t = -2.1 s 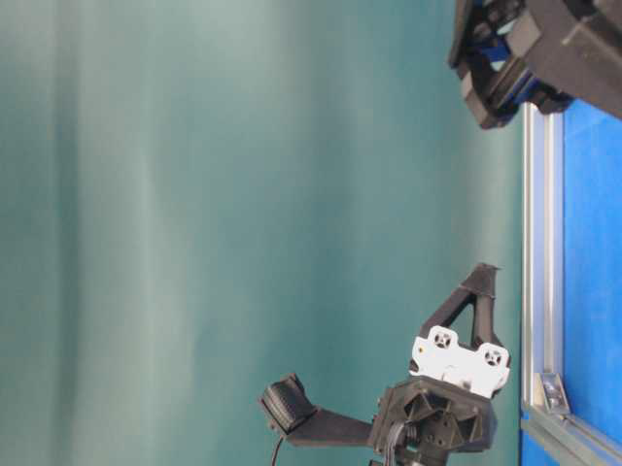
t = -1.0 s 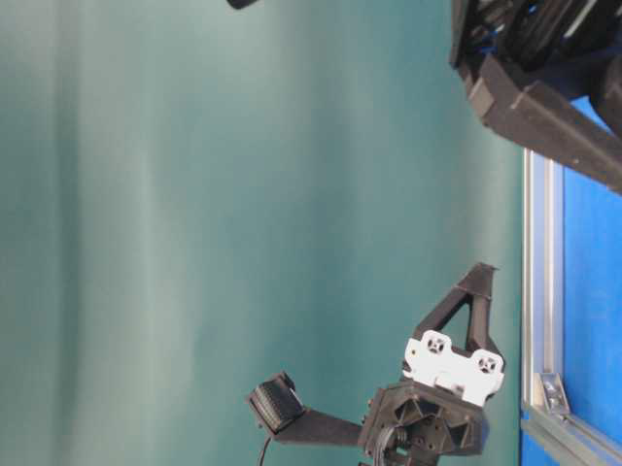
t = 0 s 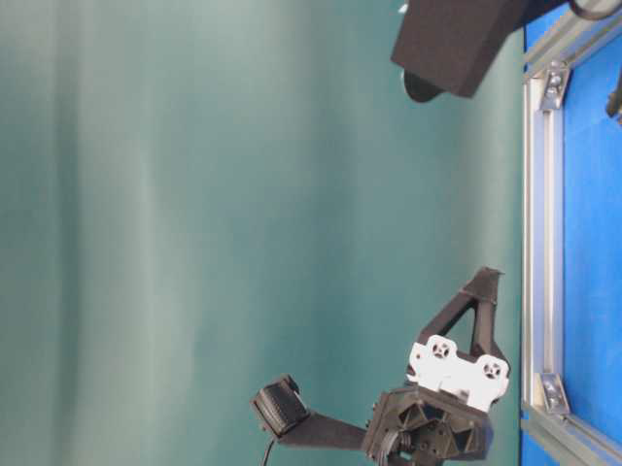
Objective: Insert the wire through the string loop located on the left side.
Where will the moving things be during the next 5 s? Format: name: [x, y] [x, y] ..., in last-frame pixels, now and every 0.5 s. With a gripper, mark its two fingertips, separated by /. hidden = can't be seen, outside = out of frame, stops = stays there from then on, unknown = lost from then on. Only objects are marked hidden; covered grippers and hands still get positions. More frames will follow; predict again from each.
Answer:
black wire with USB plug: hidden hidden hidden hidden hidden hidden hidden hidden [617, 348] [617, 408] hidden
right gripper: outside outside outside outside outside outside outside outside [620, 284]/[618, 289] [620, 345]/[618, 349] outside

